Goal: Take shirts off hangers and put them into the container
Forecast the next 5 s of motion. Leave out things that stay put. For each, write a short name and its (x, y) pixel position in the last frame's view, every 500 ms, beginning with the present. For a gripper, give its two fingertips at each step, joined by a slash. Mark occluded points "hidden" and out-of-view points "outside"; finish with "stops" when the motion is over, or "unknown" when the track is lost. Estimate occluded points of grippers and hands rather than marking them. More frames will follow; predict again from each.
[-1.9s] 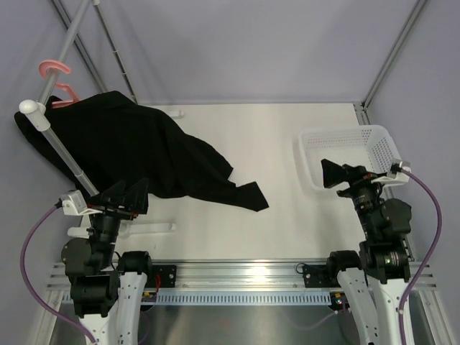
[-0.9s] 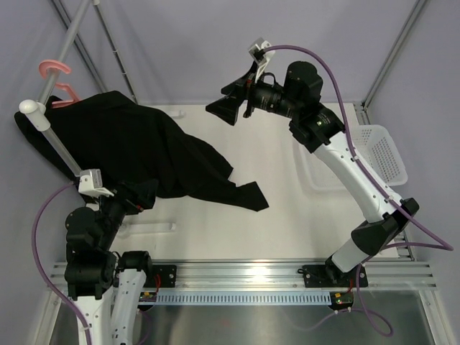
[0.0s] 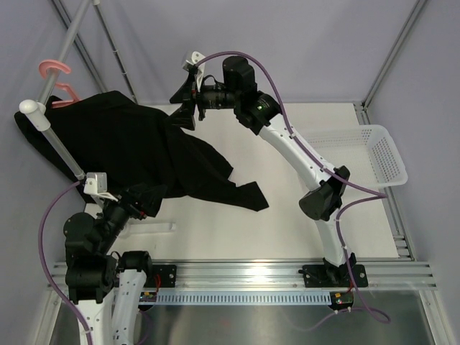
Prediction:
black shirt: (131, 149) (131, 149) (130, 151) (126, 152) (120, 150) (116, 150) (114, 152) (114, 153) (125, 149) (137, 148) (142, 149)
pink plastic hanger: (88, 117) (88, 117) (85, 122) (80, 126) (75, 124) (71, 124) (70, 126) (71, 126) (87, 117) (102, 112) (107, 114)
white and grey clothes rack: (90, 121) (90, 121) (90, 121) (89, 121) (89, 121) (89, 121) (88, 121) (86, 121) (89, 121) (95, 119) (102, 118)
robot's left gripper: (145, 184)/(164, 185) (151, 187)/(168, 189) (152, 187)/(170, 190) (154, 187)/(171, 190) (154, 185)/(170, 188) (154, 182)/(169, 185) (155, 180)/(170, 184) (155, 178)/(169, 182) (140, 173)/(158, 174) (124, 169)/(145, 161) (117, 170)/(139, 161)
robot's right gripper: (165, 122)/(170, 102) (152, 127)/(154, 113) (143, 119)/(143, 114) (141, 115)/(141, 114) (135, 108)/(135, 108) (131, 109)/(131, 108) (130, 111)/(130, 111) (131, 113)/(131, 112) (146, 105)/(146, 105) (153, 112)/(154, 111) (168, 115)/(168, 115)

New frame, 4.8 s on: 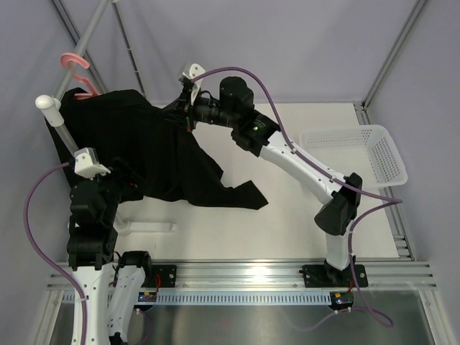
black shirt: (140, 149) (144, 149) (140, 150) (131, 152) (124, 152) (122, 151) (125, 154) (127, 155) (128, 156) (132, 154) (136, 152)
pink plastic hanger: (106, 114) (108, 114) (104, 116) (95, 121) (88, 122) (85, 119) (89, 125) (92, 128) (94, 130) (97, 128) (98, 125)
white and grey clothes rack: (99, 119) (105, 117) (107, 116) stops
robot's left gripper: (119, 169)/(141, 160) (122, 167)/(145, 160) (131, 158)/(155, 161) (135, 164)/(158, 168) (126, 166)/(150, 168) (64, 169)/(94, 157) (41, 173)/(75, 152) (46, 136)/(83, 123) (23, 95)/(69, 84) outside/(38, 82) (18, 121)/(59, 112)
robot's right gripper: (160, 114)/(160, 113) (167, 114)/(167, 114) (156, 111)/(156, 110) (154, 113)/(154, 113) (148, 106)/(148, 105) (147, 104)/(147, 103) (150, 109)/(150, 109) (153, 110)/(153, 110) (154, 113)/(154, 112) (159, 113)/(158, 113) (159, 102)/(159, 101)

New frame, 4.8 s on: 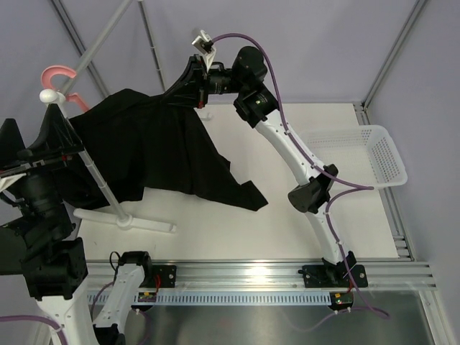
black shirt: (137, 149) (134, 158) (134, 156) (136, 155) (137, 155) (136, 154) (139, 152) (140, 157) (162, 155) (196, 145) (210, 153)
pink plastic hanger: (101, 122) (93, 132) (95, 130) (99, 127) (100, 128) (101, 125) (104, 122) (101, 129) (143, 117) (185, 104) (199, 124)
white and grey clothes rack: (110, 116) (106, 117) (106, 117) (107, 117) (108, 117) (111, 114) (120, 110) (126, 107) stops
robot's left gripper: (11, 117)/(51, 102) (15, 136)/(57, 129) (48, 144)/(53, 142) (64, 164)/(64, 163) (56, 168)/(56, 168) (81, 153)/(81, 153) (101, 148)/(101, 148) (108, 153)/(111, 151) (88, 158)/(115, 149) (114, 141)/(140, 144) (144, 108)/(162, 107)
robot's right gripper: (160, 100)/(160, 100) (149, 111)/(149, 110) (151, 108)/(151, 108) (157, 106)/(157, 105) (157, 108)/(157, 107) (161, 105)/(161, 105) (166, 99)/(166, 99) (155, 108)/(155, 107) (177, 105)/(177, 105) (229, 100)/(229, 100) (252, 138)/(252, 138)

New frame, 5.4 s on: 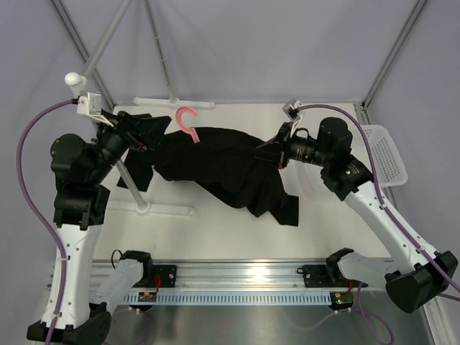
black shirt: (216, 167) (219, 170) (223, 175) stops
pink plastic hanger: (203, 152) (205, 152) (204, 155) (204, 154) (204, 150) (204, 148) (204, 146) (202, 140) (200, 136) (199, 132) (196, 126)
robot's left gripper: (151, 115)/(169, 116) (170, 121)/(190, 124) (185, 124)/(201, 126) (189, 125)/(202, 126) (188, 123)/(204, 123) (179, 123)/(206, 128) (194, 125)/(205, 127) (197, 121)/(199, 121) (192, 117)/(194, 117) (192, 111)/(194, 111) (185, 102)/(188, 102)
robot's right gripper: (252, 152)/(252, 152) (258, 152)/(258, 152) (260, 155)/(260, 155) (261, 155)/(261, 154) (262, 152)/(263, 151) (261, 149)/(262, 148) (261, 148)/(262, 148) (261, 155)/(267, 145) (264, 176)/(271, 165) (275, 180)/(275, 180) (290, 193)/(290, 193)

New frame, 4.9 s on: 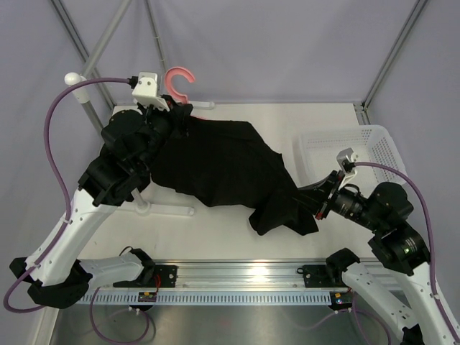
black shirt: (223, 171) (224, 171) (218, 170) (222, 184) (232, 188) (286, 142) (344, 103) (366, 123) (376, 125) (380, 118) (355, 127)
pink plastic hanger: (195, 127) (199, 121) (201, 111) (210, 125) (207, 157) (210, 182) (216, 200) (218, 204) (220, 208) (225, 208) (226, 210)
robot's left gripper: (186, 104)/(188, 104) (193, 97)/(195, 97) (195, 85)/(198, 85) (190, 87)/(192, 86) (193, 110)/(193, 110) (179, 146)/(180, 147) (206, 168)/(207, 169) (210, 177)/(212, 178) (217, 182)/(218, 183) stops
robot's right gripper: (289, 191)/(289, 191) (290, 206)/(290, 206) (301, 219)/(301, 219) (261, 195)/(261, 195) (236, 161)/(236, 161) (315, 42)/(315, 42) outside outside outside outside outside

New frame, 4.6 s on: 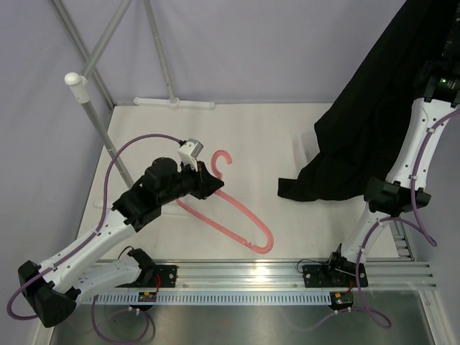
black shirt: (379, 117) (351, 129) (350, 148) (343, 159) (332, 165) (333, 164) stops
pink plastic hanger: (225, 208) (226, 210) (222, 211) (226, 214) (235, 218) (231, 210) (232, 184) (233, 168) (233, 165) (232, 164) (217, 154)
robot's left gripper: (221, 182)/(222, 182) (219, 183)/(221, 184) (213, 184)/(215, 185) (213, 184)/(215, 185) (233, 191)/(234, 192) (226, 186)/(228, 186) (225, 150)/(227, 150) (223, 140)/(226, 140) (223, 138)/(226, 138) (220, 137)/(230, 140) (196, 139)/(208, 148)
robot's right gripper: outside (415, 19)/(415, 19) (426, 57)/(426, 57) (354, 128)/(354, 128) (345, 131)/(345, 131) (324, 123)/(342, 138) (285, 148)/(299, 146) (289, 192)/(294, 186) (288, 201)/(292, 197) (289, 198)/(289, 198) (282, 184)/(282, 184)

